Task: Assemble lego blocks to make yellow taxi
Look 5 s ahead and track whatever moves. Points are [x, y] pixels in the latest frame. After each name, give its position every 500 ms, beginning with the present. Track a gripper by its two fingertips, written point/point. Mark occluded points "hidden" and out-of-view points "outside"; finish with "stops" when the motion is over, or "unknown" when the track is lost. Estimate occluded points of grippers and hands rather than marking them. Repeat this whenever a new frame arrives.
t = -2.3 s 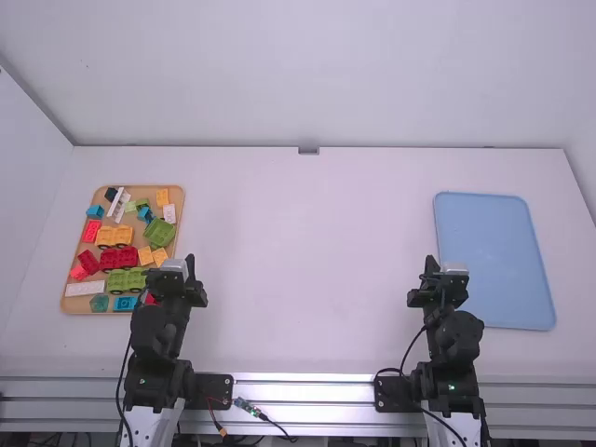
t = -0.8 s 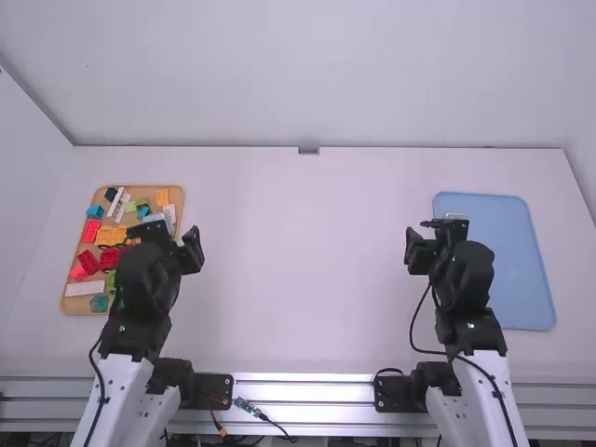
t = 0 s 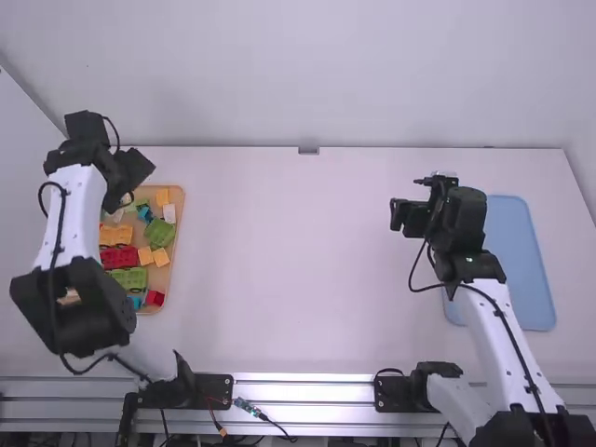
robot's left gripper: [120, 199]/[147, 171] [99, 227]/[115, 193] [112, 241]/[124, 207] [117, 247]/[125, 214] [123, 251]/[129, 217] [108, 243]/[114, 208] [103, 245]/[111, 211] [103, 250]/[113, 216] [102, 245]/[113, 211] [113, 250]/[126, 220] [118, 250]/[130, 220]
robot's right gripper: [392, 201]/[430, 202] [387, 197]/[426, 198] [387, 197]/[426, 198] [387, 199]/[426, 200] [387, 199]/[426, 200] [387, 200]/[426, 201] [386, 201]/[425, 202] [386, 202]/[425, 203] [385, 202]/[423, 203] [382, 201]/[421, 202] [370, 203]/[410, 200]

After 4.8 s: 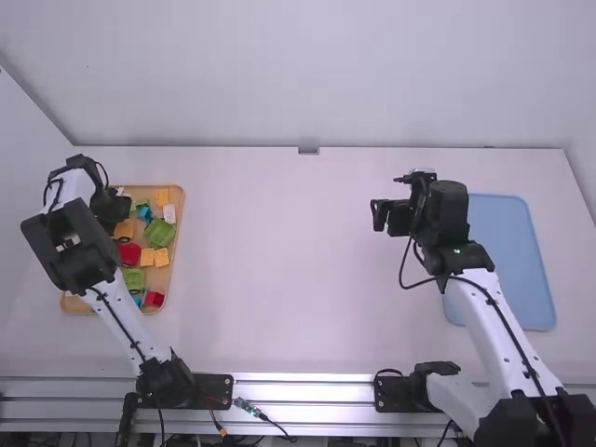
robot's left gripper: [114, 248]/[126, 218] [109, 237]/[120, 206] [118, 240]/[129, 210] [119, 241]/[128, 212] [120, 244]/[128, 218] [121, 253]/[131, 224] [114, 239]/[124, 211] [114, 239]/[124, 213] [116, 243]/[126, 217] [118, 246]/[129, 219] [125, 246]/[135, 220]

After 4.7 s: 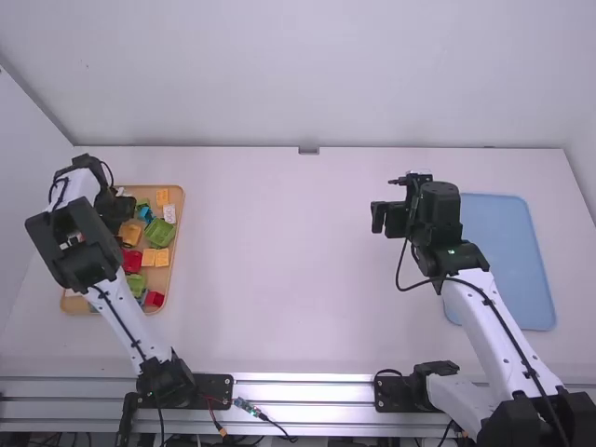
yellow wheeled car base: [123, 234] [124, 232] [125, 232] [119, 232] hidden [233, 206] [274, 243] [302, 276] [303, 283] stops
robot's left gripper: [119, 245]/[130, 218] [126, 246]/[136, 220] [131, 247]/[138, 223] [129, 245]/[133, 231] [115, 237]/[122, 221] [173, 212]/[190, 201] [267, 246]/[280, 261] [289, 274]/[291, 293] [291, 276]/[291, 294] [294, 277]/[292, 300] [287, 266]/[285, 302]
robot's right gripper: [372, 205]/[412, 202] [372, 205]/[412, 202] [372, 205]/[412, 202] [372, 205]/[412, 202] [372, 205]/[412, 202] [372, 202]/[412, 201] [377, 208]/[417, 210] [385, 213]/[426, 213] stops

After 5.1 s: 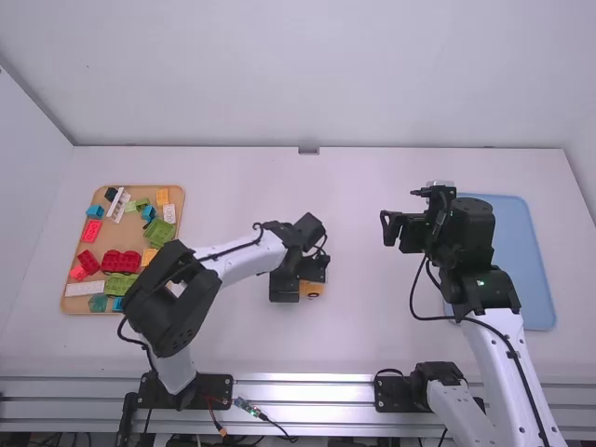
robot's left gripper: [286, 260]/[285, 296] [221, 197]/[248, 226] [122, 222]/[163, 215] [113, 244]/[152, 234] [125, 250]/[152, 246] [126, 260]/[154, 256] [129, 260]/[159, 254] [133, 261]/[157, 256] [138, 257]/[159, 251] [141, 256]/[158, 252] [139, 255]/[154, 252]
robot's right gripper: [382, 214]/[422, 212] [382, 212]/[422, 211] [377, 211]/[416, 208] [360, 209]/[398, 201] [359, 204]/[397, 194] stops

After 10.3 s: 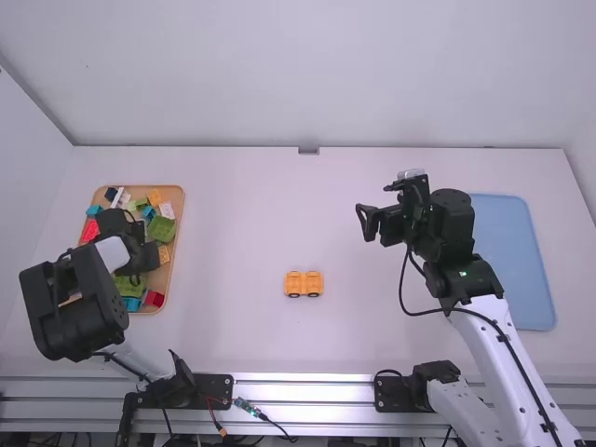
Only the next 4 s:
yellow square brick: hidden hidden hidden [303, 215] [305, 216] [307, 216] [310, 214] [334, 220] hidden
robot's left gripper: [143, 263]/[152, 261] [144, 241]/[154, 239] [227, 226]/[234, 231] [294, 225]/[297, 233] [305, 218]/[307, 226] [307, 222]/[309, 229] [305, 219]/[311, 244] [284, 223]/[304, 240] [259, 183]/[284, 205]
robot's right gripper: [357, 207]/[396, 196] [351, 199]/[387, 190] [322, 210]/[344, 192] [313, 218]/[318, 196] [308, 226]/[308, 204] [305, 220]/[304, 215] [306, 213]/[306, 207] [334, 219]/[340, 217] [345, 255]/[350, 248]

